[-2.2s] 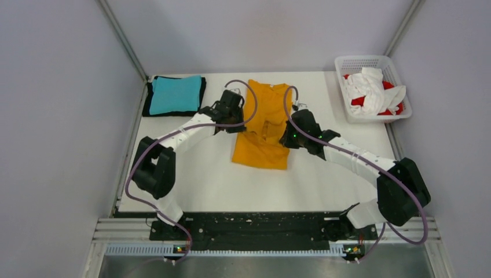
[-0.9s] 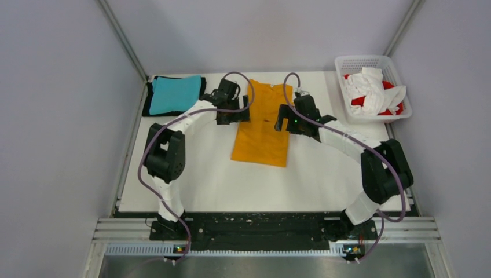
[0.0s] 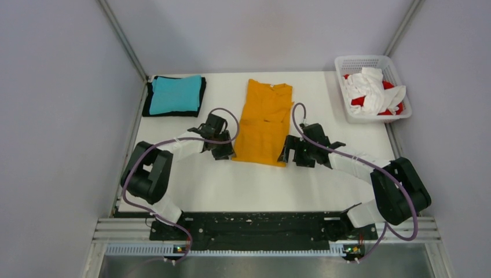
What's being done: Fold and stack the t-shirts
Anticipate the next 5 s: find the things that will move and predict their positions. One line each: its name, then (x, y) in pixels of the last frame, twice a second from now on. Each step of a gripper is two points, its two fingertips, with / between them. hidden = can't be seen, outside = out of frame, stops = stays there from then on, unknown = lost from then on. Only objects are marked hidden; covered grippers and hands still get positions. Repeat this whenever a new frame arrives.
orange t-shirt: (264, 124) (264, 124) (264, 126) (263, 135) (261, 143) (261, 135) (262, 131) (262, 129) stops
robot's left gripper: (229, 158)/(236, 156) (236, 159)/(236, 159) (236, 159)/(236, 159) (231, 176)/(231, 176) (230, 166)/(230, 166) (231, 128)/(231, 128) (235, 108)/(235, 108) (239, 105)/(239, 105) (229, 106)/(246, 100) (230, 125)/(246, 120) (244, 129)/(252, 128)
robot's right gripper: (279, 160)/(296, 163) (280, 160)/(294, 163) (281, 163)/(286, 164) (286, 178)/(286, 178) (287, 173)/(287, 173) (290, 137)/(291, 137) (290, 120)/(290, 120) (287, 112)/(288, 112) (284, 106)/(299, 113) (293, 120)/(309, 126) (296, 120)/(314, 125)

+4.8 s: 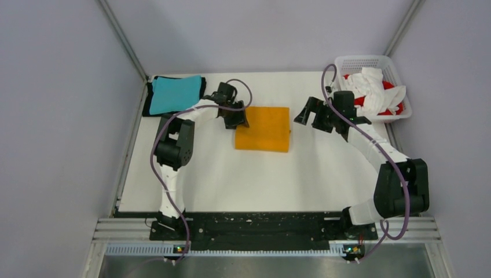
orange t-shirt: (262, 128) (273, 130) (244, 121) (209, 100) (193, 86) (195, 76) (190, 77) (187, 85) (182, 88) (180, 89) (178, 90)
robot's left gripper: (239, 129)/(249, 126) (256, 128)/(256, 128) (228, 117)/(228, 117) (197, 89)/(197, 89) (186, 74)/(186, 74) (188, 62)/(188, 62) (182, 61)/(182, 61) (174, 75)/(174, 75) (163, 81)/(163, 81) (155, 85)/(160, 85) (149, 81)/(168, 74)
robot's right gripper: (295, 120)/(312, 125) (299, 119)/(317, 124) (301, 119)/(320, 123) (303, 118)/(322, 123) (304, 118)/(324, 123) (305, 119)/(325, 123) (307, 119)/(327, 123) (308, 121)/(328, 126) (308, 124)/(328, 129) stops

